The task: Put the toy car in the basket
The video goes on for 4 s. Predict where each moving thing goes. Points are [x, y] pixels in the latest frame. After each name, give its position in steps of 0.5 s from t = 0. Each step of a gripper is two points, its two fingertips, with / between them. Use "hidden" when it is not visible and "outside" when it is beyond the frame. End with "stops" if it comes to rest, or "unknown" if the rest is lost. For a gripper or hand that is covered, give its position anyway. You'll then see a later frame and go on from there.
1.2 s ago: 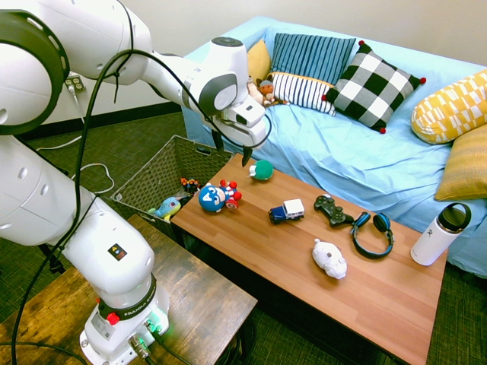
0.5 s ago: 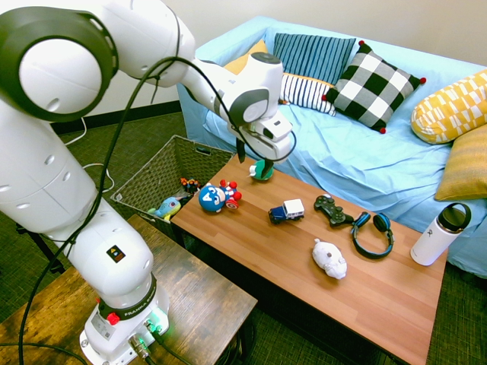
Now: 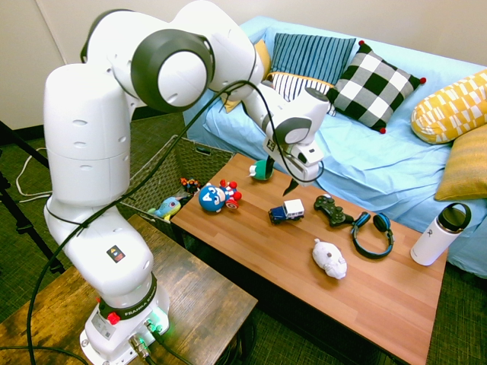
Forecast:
blue and white toy car: [287, 212] [287, 212] [287, 212] [287, 211] [287, 211] [275, 191] [218, 157] [169, 156] [180, 187]
robot gripper: [267, 179]/[283, 195] [277, 193]/[292, 210] [280, 196]/[293, 213] [282, 199]/[293, 214] [284, 202]/[294, 216] [272, 182]/[283, 194] [214, 149]/[225, 158] [162, 139]/[173, 145] [167, 138]/[181, 143]

